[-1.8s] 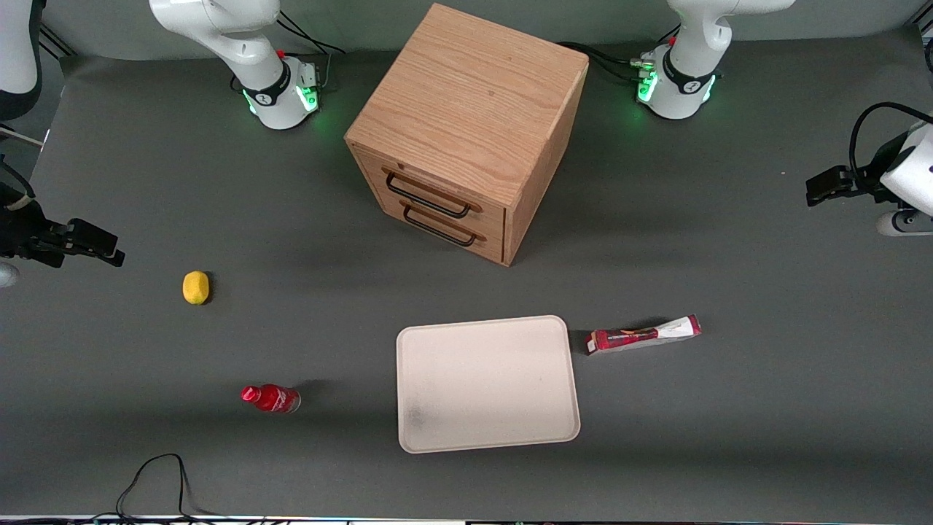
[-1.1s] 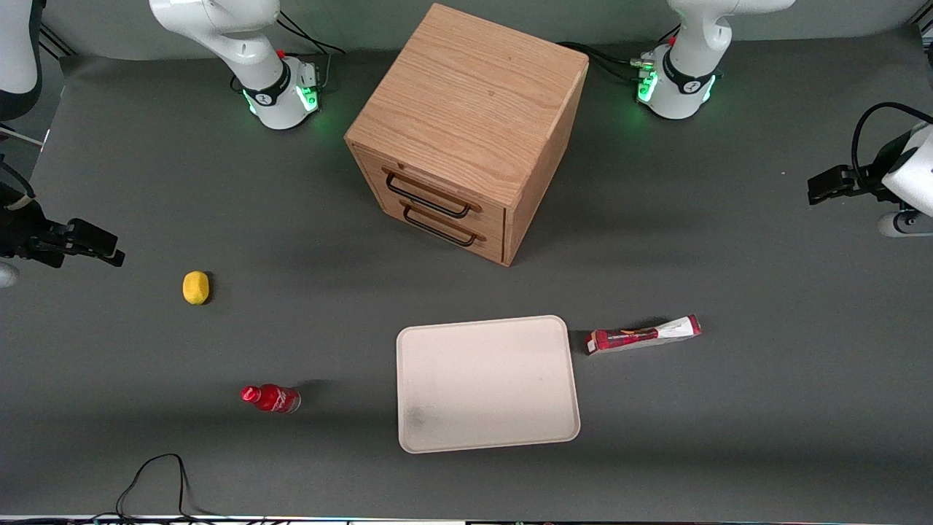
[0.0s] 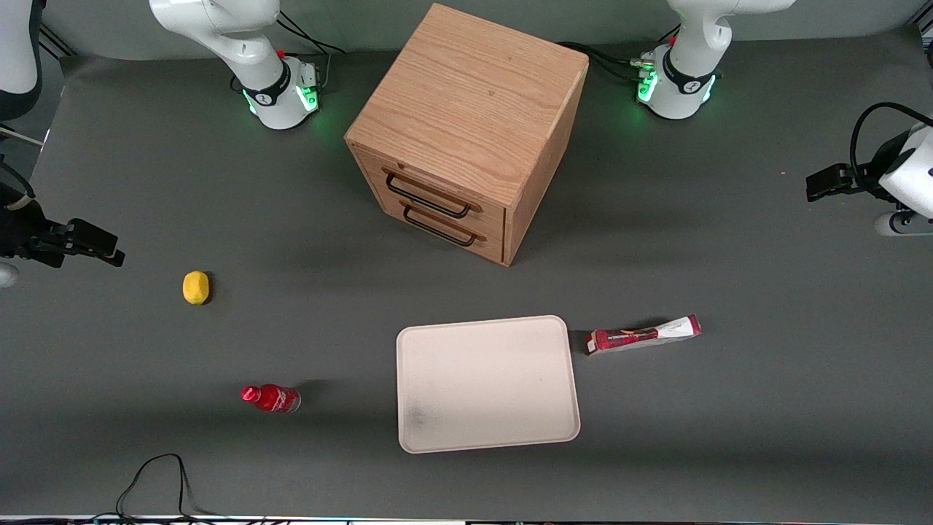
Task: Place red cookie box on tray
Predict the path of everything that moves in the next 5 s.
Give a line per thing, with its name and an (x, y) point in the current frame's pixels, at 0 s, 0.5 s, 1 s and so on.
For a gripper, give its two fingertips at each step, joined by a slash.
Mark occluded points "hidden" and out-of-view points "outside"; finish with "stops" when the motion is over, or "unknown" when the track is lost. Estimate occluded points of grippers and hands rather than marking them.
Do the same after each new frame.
gripper: (810, 196)/(873, 192) (812, 203)/(876, 200) (806, 206)/(871, 208) (757, 219)/(817, 242) (727, 261)/(764, 311) (712, 280)/(732, 335) (688, 318)/(698, 369) (663, 324)/(671, 371) (649, 319)/(659, 361) (638, 316)/(649, 356) (637, 326)/(643, 347)

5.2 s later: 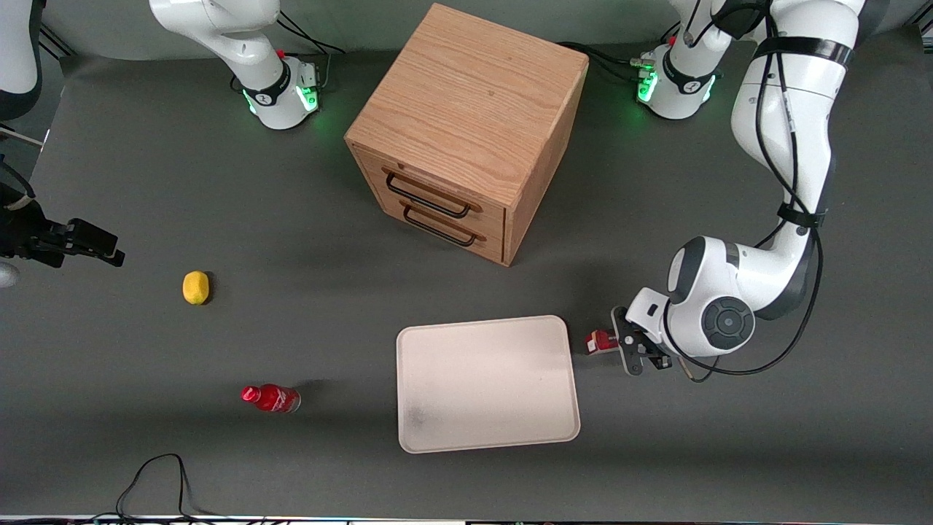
red cookie box: (643, 334) (648, 334) (679, 319) (708, 306) (690, 300) (646, 320) (595, 354) (555, 379) stops
gripper: (639, 333)/(641, 340) (643, 336)/(643, 337) (677, 319)/(678, 321) (708, 297)/(709, 299) (698, 301)/(701, 302) (627, 324)/(629, 324) (573, 375)/(575, 375) (554, 379)/(556, 379) (552, 381)/(559, 381) (537, 382)/(575, 381) (543, 374)/(586, 373)

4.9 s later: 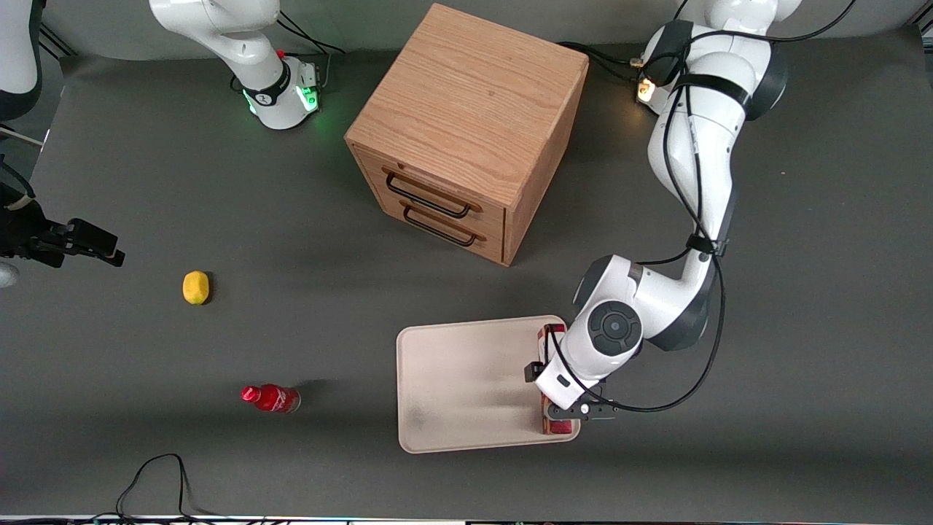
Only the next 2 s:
gripper: (538, 380)/(580, 378) (575, 352)/(623, 354) (633, 308)/(685, 313) (689, 254)/(744, 255) (757, 229)/(813, 222)

